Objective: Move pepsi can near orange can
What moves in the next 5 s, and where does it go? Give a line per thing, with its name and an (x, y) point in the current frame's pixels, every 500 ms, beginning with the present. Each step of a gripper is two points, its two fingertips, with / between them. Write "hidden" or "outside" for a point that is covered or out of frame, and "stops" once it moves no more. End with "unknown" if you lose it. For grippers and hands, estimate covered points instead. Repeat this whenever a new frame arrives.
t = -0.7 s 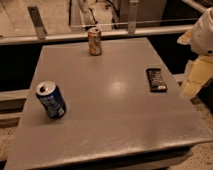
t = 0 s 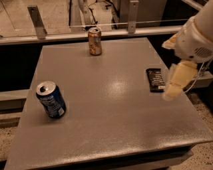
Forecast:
blue Pepsi can: (51, 100) (51, 100) (51, 100) (51, 100) (50, 102) (49, 103) (64, 93) (79, 83) (79, 82) (86, 75) (100, 61)
robot gripper: (166, 98)/(163, 45) (132, 102)/(131, 53) (99, 106)/(100, 61) (71, 110)/(74, 68) (57, 112)/(61, 76) (42, 114)/(47, 84) (53, 101)/(58, 77) (68, 88)/(74, 66) (68, 87)/(74, 66) (75, 80)/(82, 59) (90, 64)/(97, 45)

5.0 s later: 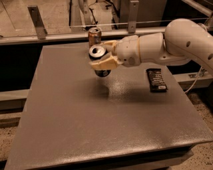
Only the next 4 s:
blue Pepsi can: (100, 61) (106, 53) (111, 46) (114, 41) (113, 41) (110, 41) (109, 42) stops
robot gripper: (90, 64)/(97, 45) (96, 55)/(103, 39) (103, 46)/(108, 33) (107, 40)/(113, 29) (105, 40)/(112, 30) (103, 40)/(109, 30) (101, 43)/(110, 30) (105, 48)/(116, 29) (117, 55)/(128, 29)

